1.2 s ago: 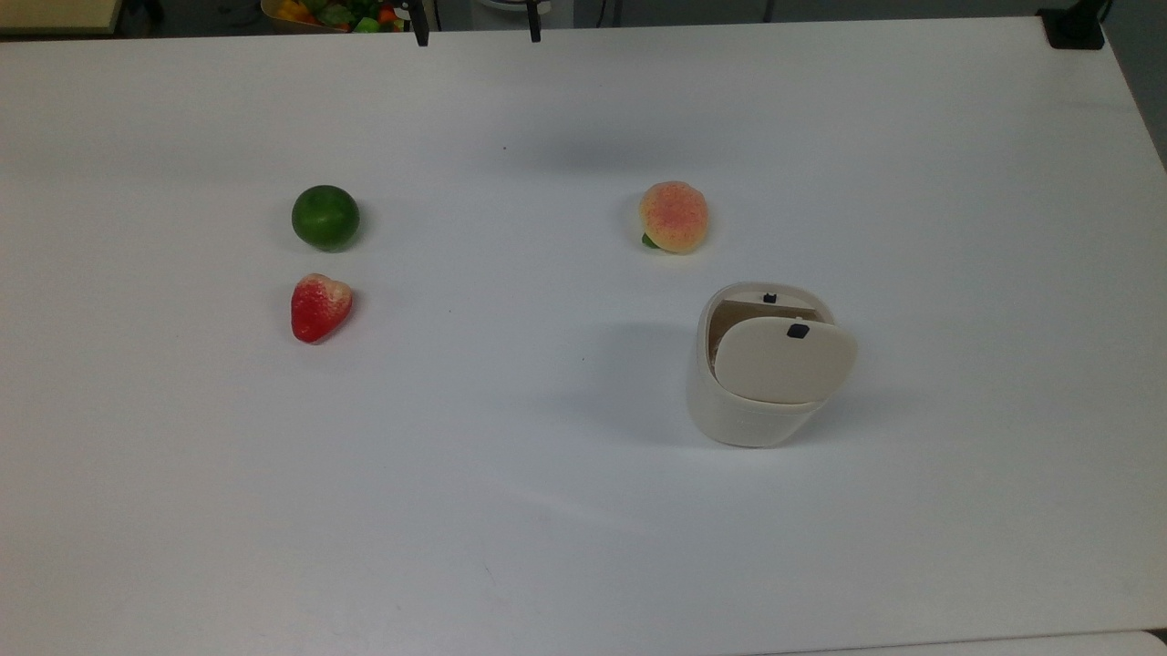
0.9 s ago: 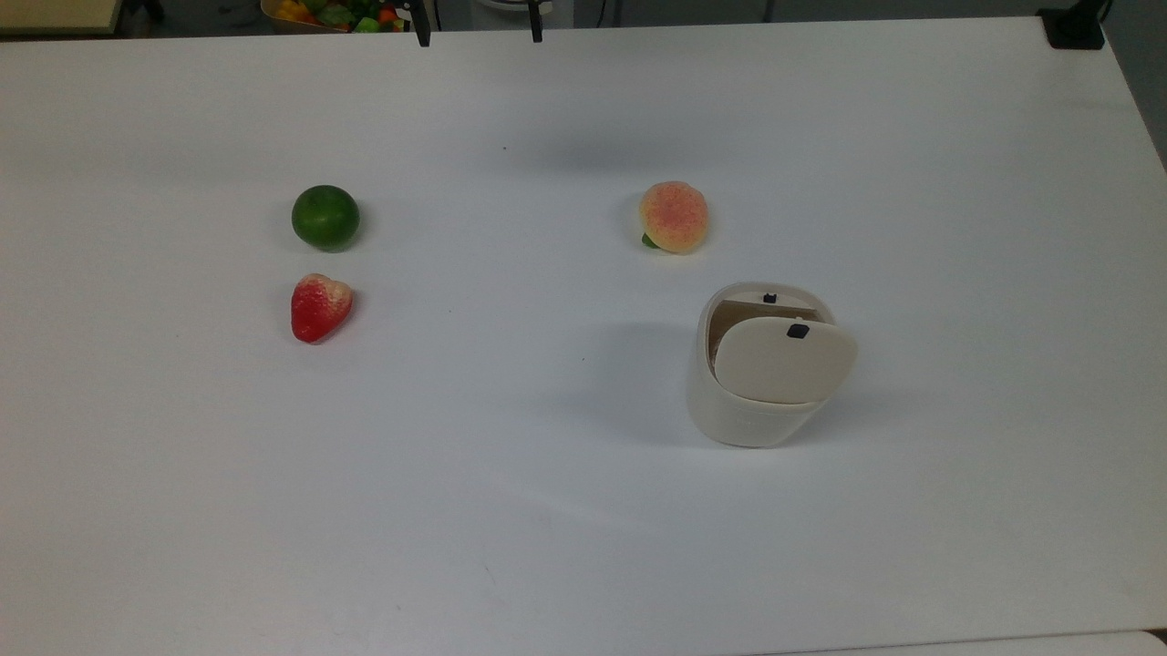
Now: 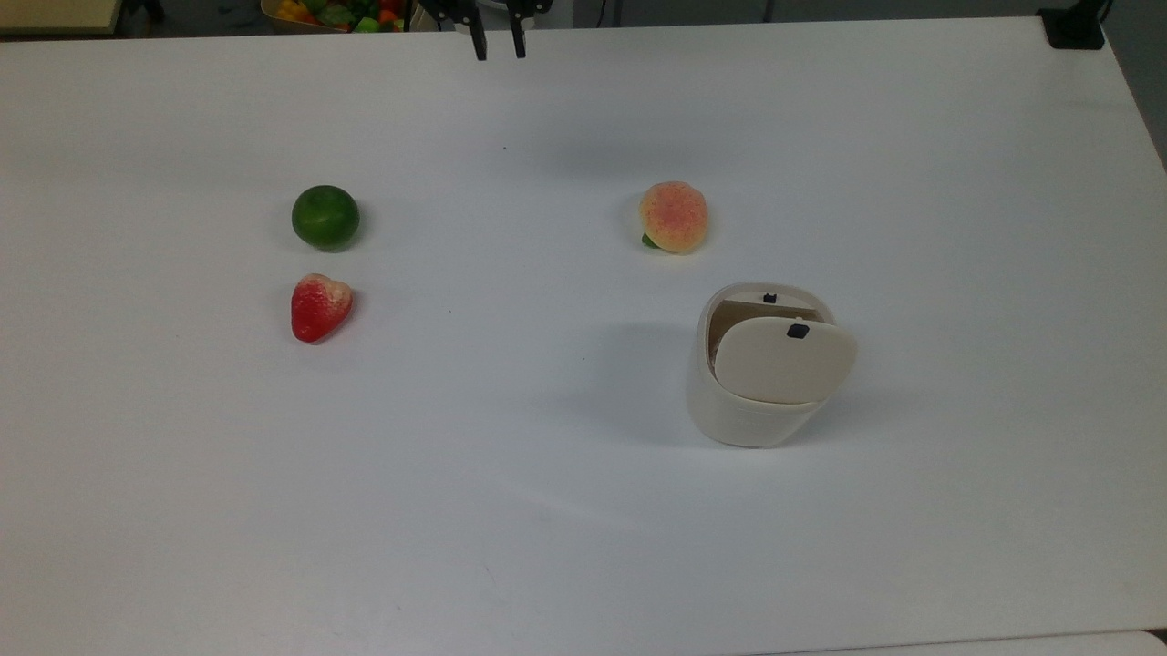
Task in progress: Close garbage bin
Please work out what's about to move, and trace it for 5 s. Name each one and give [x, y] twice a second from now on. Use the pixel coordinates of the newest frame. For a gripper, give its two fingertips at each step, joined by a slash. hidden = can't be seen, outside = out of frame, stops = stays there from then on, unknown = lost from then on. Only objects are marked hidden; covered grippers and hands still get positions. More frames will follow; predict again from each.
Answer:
gripper: [480, 55]/[519, 52] [529, 91]/[530, 91] [626, 166]/[627, 165] [678, 259]/[679, 259] [725, 313]/[726, 313] [764, 345]/[765, 344] [770, 347]/[771, 347] [787, 340]/[788, 340] [781, 324]/[782, 324] stops

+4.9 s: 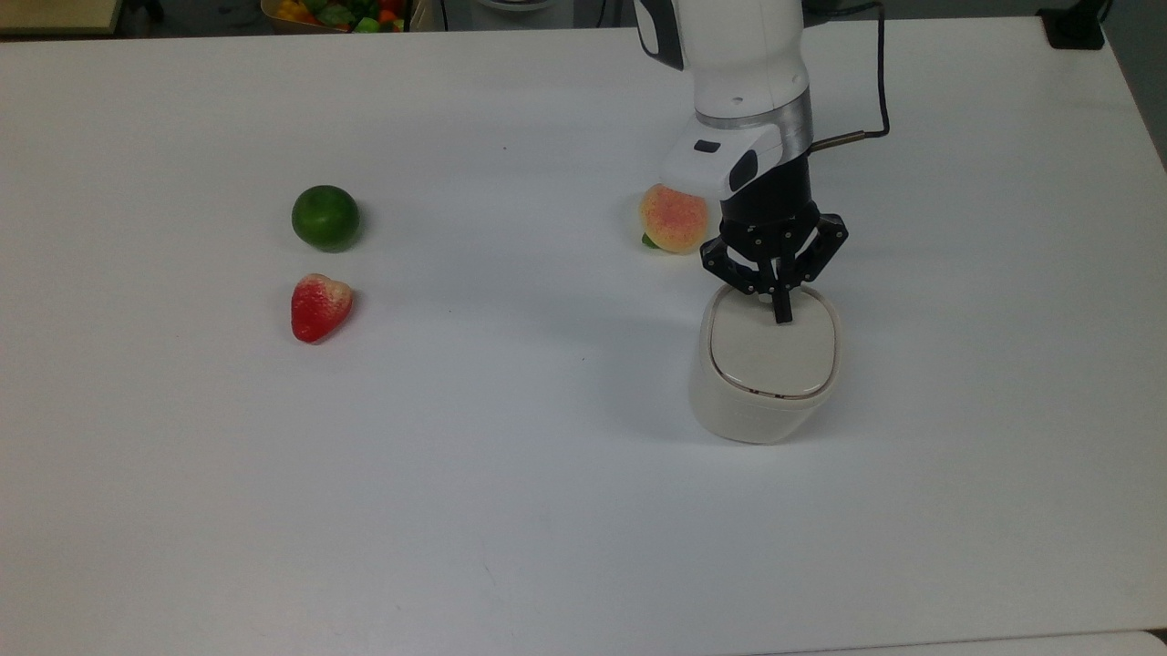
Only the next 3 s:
gripper: [785, 319]/[785, 318] [784, 318]/[785, 318] [749, 281]/[752, 281] [655, 147]/[734, 140] [553, 17]/[656, 18] outside [438, 4]/outside

